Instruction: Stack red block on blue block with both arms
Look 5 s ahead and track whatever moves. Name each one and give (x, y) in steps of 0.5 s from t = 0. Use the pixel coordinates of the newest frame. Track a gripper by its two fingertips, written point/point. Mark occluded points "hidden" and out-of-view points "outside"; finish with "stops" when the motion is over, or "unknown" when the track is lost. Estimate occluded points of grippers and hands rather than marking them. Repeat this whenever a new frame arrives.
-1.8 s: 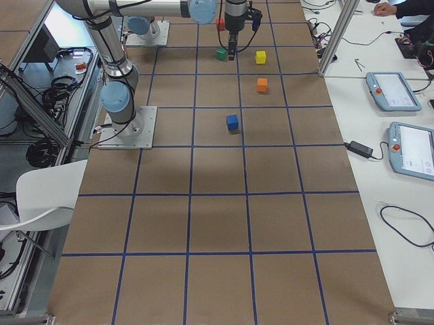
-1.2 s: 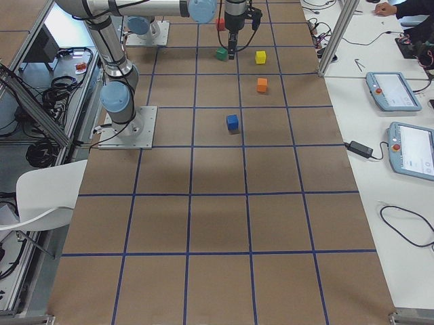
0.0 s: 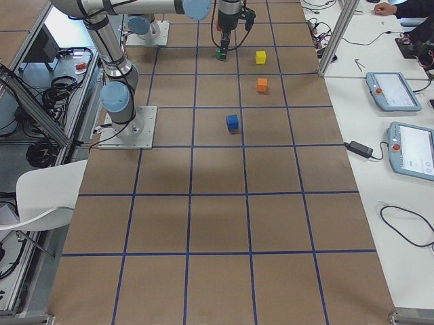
red block: (220, 24) hidden hidden hidden hidden hidden hidden (245, 38) (241, 52) (237, 65) (238, 67)
left gripper: (223, 20)/(223, 16) (223, 23)/(223, 18) (222, 26)/(222, 21) (222, 27)/(222, 23) (222, 27)/(222, 23) (223, 26)/(223, 22) (228, 24)/(228, 20) (246, 38)/(244, 34) (244, 55)/(242, 50) (239, 65)/(238, 60) (236, 54)/(235, 49)

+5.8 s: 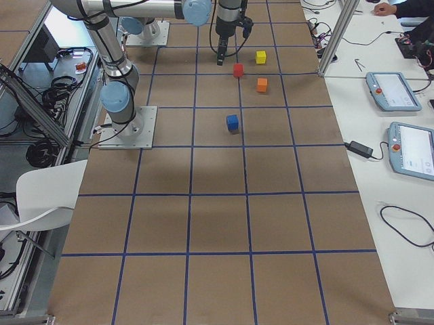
red block: (238, 70) (238, 70) (238, 70) (238, 70) (238, 70) (238, 70) (238, 70) (238, 70) (238, 69) (237, 73) (237, 81)
right gripper: (220, 65)/(220, 60) (229, 68)/(230, 63) (236, 68)/(236, 62) (242, 66)/(241, 60) (243, 67)/(242, 61) (242, 68)/(240, 63) (241, 70)/(239, 65) (241, 71)/(238, 67) (240, 70)/(238, 66) (240, 74)/(238, 70) (240, 84)/(238, 79)

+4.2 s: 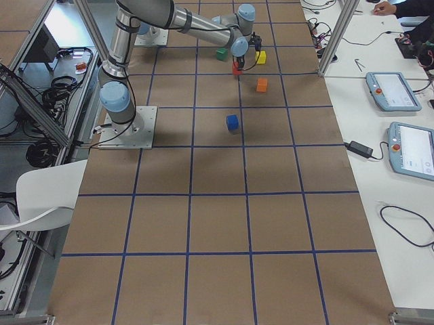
red block: (237, 68) (237, 77) (237, 86) (236, 95) (235, 105) (234, 110) (233, 113) stops
right gripper: (240, 70)/(237, 66) (240, 79)/(238, 75) (241, 89)/(238, 83) (240, 98)/(238, 93) (239, 108)/(237, 103) (238, 113)/(236, 107) (237, 116)/(235, 110) stops

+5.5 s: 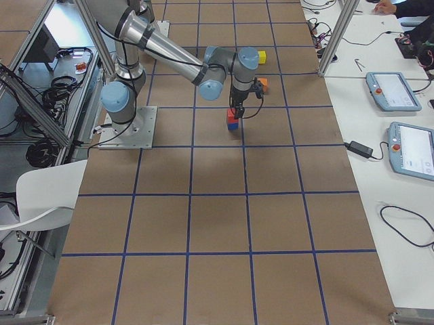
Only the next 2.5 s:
right gripper: (237, 118)/(235, 111) (242, 110)/(240, 103) (246, 102)/(245, 95) (241, 90)/(240, 83) (236, 78)/(236, 72) (231, 66)/(231, 61)

